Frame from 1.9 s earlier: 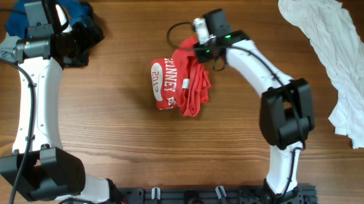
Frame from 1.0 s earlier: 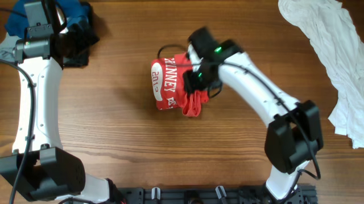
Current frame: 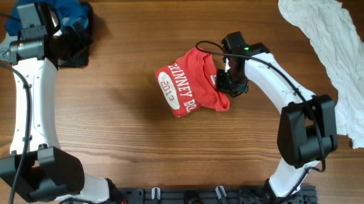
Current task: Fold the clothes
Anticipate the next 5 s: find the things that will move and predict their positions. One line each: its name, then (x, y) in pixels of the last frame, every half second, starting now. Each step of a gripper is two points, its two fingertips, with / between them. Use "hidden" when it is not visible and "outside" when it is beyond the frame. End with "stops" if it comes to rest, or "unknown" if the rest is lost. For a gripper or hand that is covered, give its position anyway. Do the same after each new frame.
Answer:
red t-shirt with white lettering: (192, 84) (192, 84) (192, 84) (192, 84) (193, 83) (193, 83) (193, 82) (170, 69) (137, 52) (134, 50) (134, 51)
robot's left gripper: (63, 54)/(88, 37) (64, 56)/(88, 39) (66, 59)/(90, 41) (66, 60)/(90, 42) (69, 61)/(93, 44) (149, 85)/(173, 85) (168, 87)/(189, 98) (138, 60)/(160, 72) (102, 43)/(125, 53) (138, 60)/(159, 76) (135, 62)/(156, 76)
robot's right gripper: (222, 92)/(224, 92) (208, 52)/(224, 52) (204, 55)/(213, 54) (203, 44)/(203, 44) (206, 35)/(227, 34) (223, 39)/(245, 41) stops

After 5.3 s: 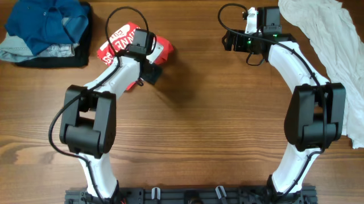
red t-shirt with white lettering: (134, 52) (135, 52) (137, 44) (102, 29) (44, 12) (26, 14) (22, 5) (43, 13) (45, 15) (52, 16) (57, 16)
robot's left gripper: (134, 61)/(154, 74) (141, 61)/(150, 67) (144, 57)/(145, 57) (129, 20)/(130, 20) outside (9, 7)/(10, 6) outside (49, 12)/(63, 9) outside outside (33, 27)/(57, 18)
robot's right gripper: (223, 40)/(245, 42) (223, 40)/(245, 42) (223, 40)/(245, 42) (223, 40)/(245, 42) (223, 40)/(245, 42) (223, 49)/(245, 51) (223, 50)/(245, 53) (222, 49)/(243, 52) stops

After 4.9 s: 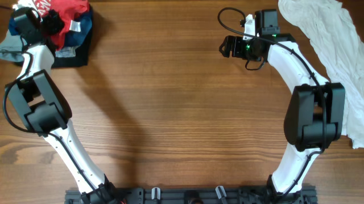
robot's left gripper: (33, 26)/(57, 17) (29, 27)/(55, 18) outside outside outside outside outside outside outside (25, 19)/(60, 10) (78, 56)/(112, 55)
robot's right gripper: (221, 49)/(242, 52) (224, 37)/(247, 38) (245, 7)/(278, 4) (245, 12)/(273, 19) (242, 66)/(273, 48) (242, 108)/(273, 96) (242, 112)/(272, 101) stops

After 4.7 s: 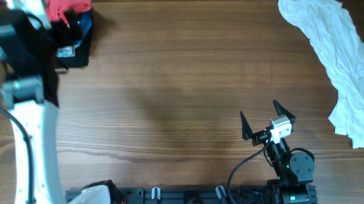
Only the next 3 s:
robot's left gripper: (38, 18)/(76, 13) (87, 84)/(117, 82) (84, 103)/(113, 99) (85, 108)/(114, 104) (87, 110)/(116, 106) stops

